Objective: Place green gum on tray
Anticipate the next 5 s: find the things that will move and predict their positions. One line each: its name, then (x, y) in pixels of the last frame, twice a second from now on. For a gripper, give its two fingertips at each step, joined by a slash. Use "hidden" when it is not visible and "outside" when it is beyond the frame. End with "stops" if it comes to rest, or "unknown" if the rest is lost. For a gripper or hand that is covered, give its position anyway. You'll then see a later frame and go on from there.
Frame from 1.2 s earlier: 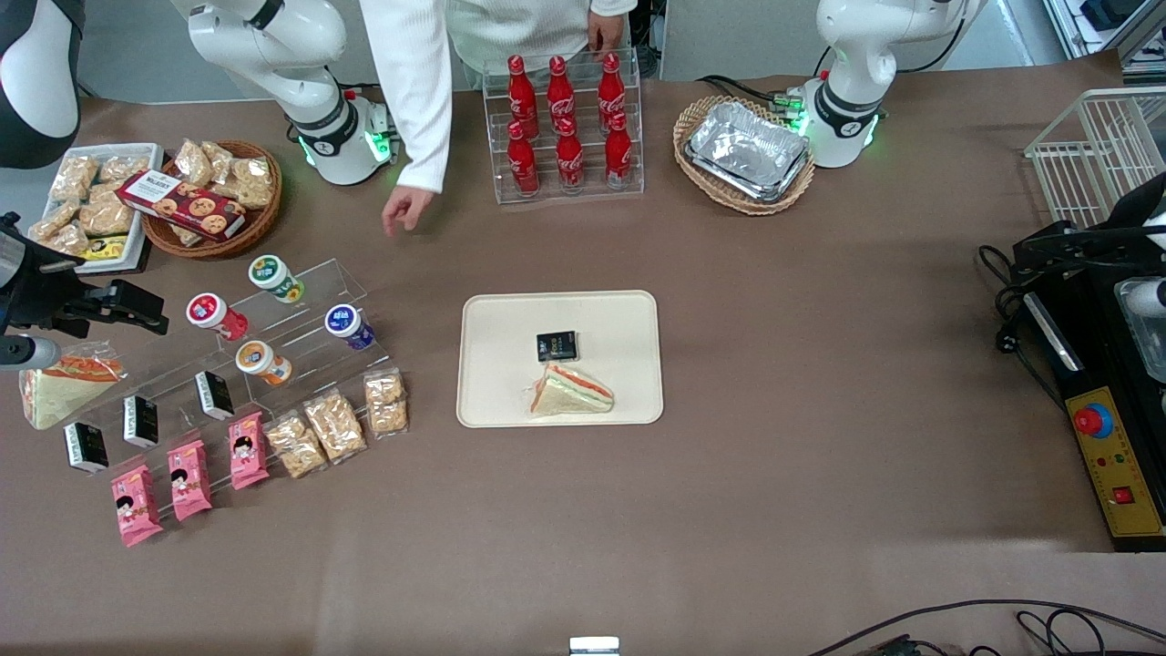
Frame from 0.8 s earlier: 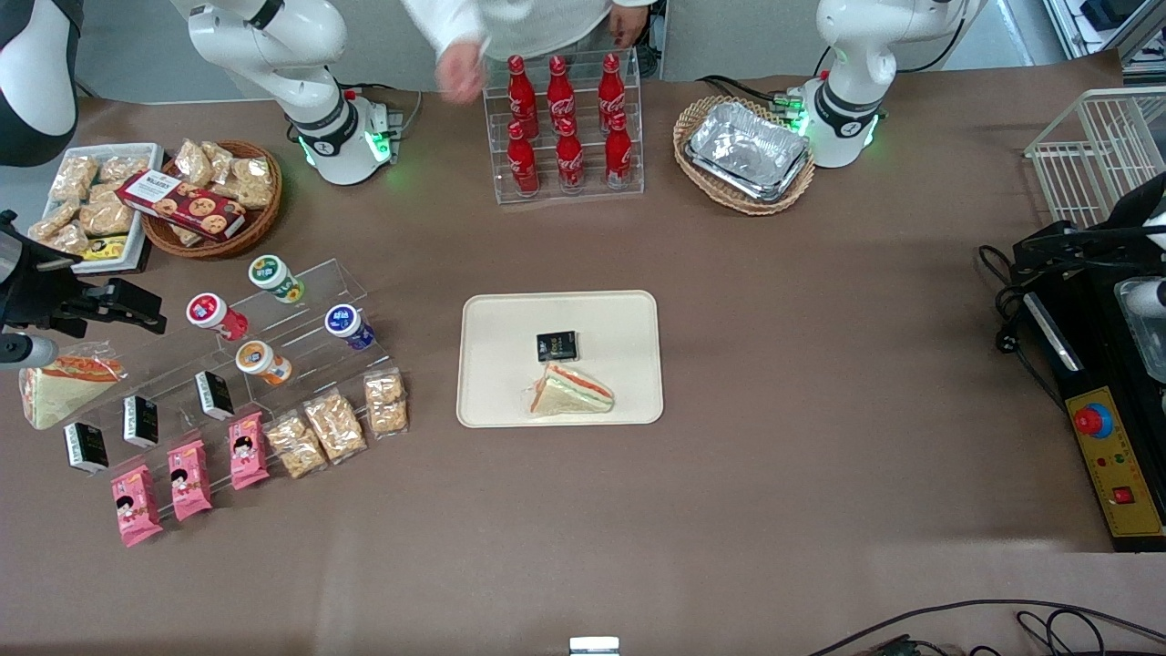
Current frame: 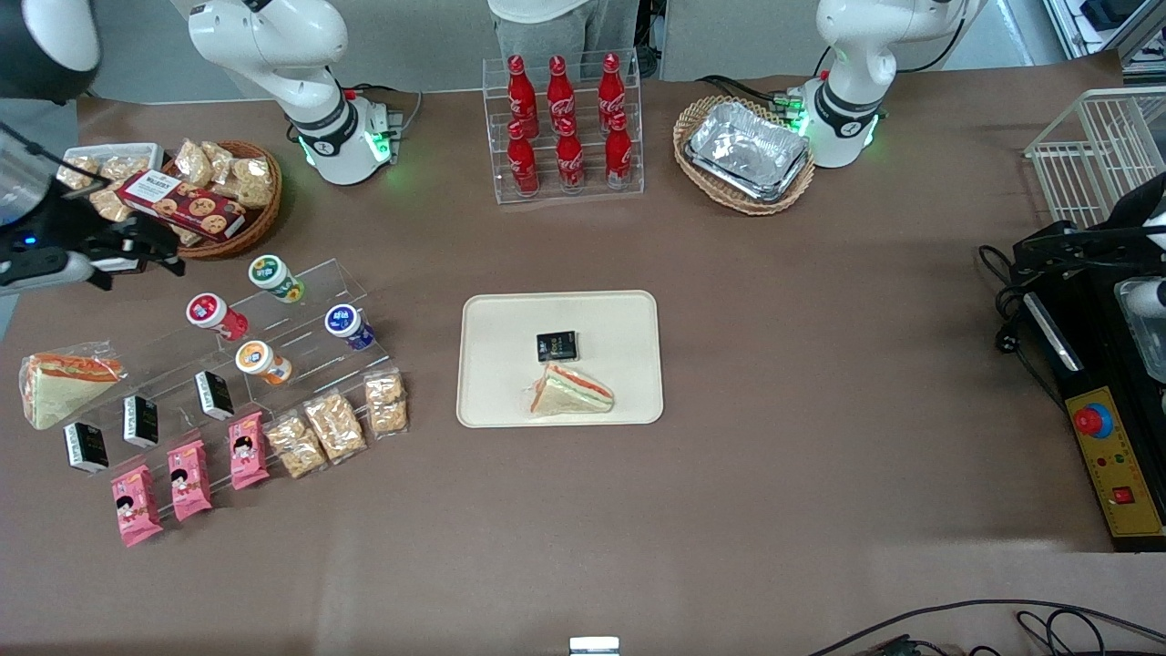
green gum bottle: (275, 279) (275, 279) (275, 279) (275, 279) (275, 279) (275, 283) (268, 283) (248, 269) (253, 256) (402, 268) (469, 297)
gripper: (116, 284)/(182, 271) (183, 288)/(240, 277) (215, 296)/(268, 286) (235, 290)/(286, 280) (240, 283)/(289, 272) (252, 284)/(283, 277) (244, 284)/(276, 277) (184, 266)/(222, 258) (214, 252)/(255, 249) (383, 254)/(419, 261) (472, 294)/(503, 302)

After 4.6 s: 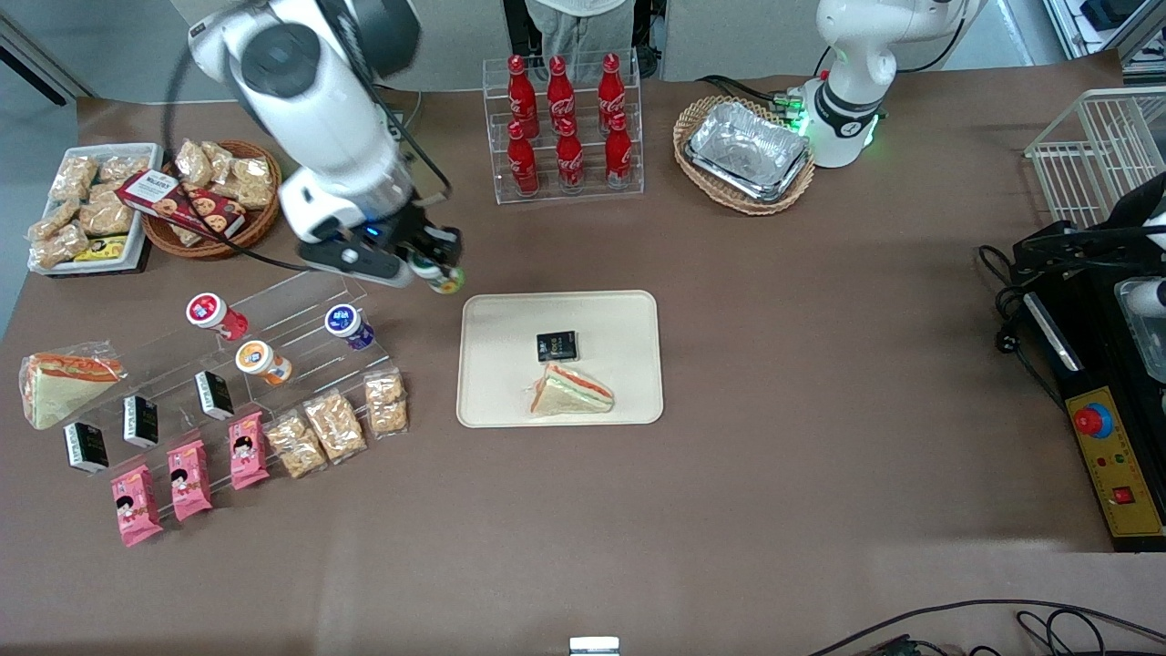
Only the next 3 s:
green gum bottle: (437, 273) (480, 304) (494, 316) stops
gripper: (411, 263)/(446, 270) (474, 299)/(504, 307) (477, 313)/(504, 321) (478, 315)/(508, 324) (471, 313)/(514, 327) (439, 273)/(491, 288) (356, 251)/(422, 258)

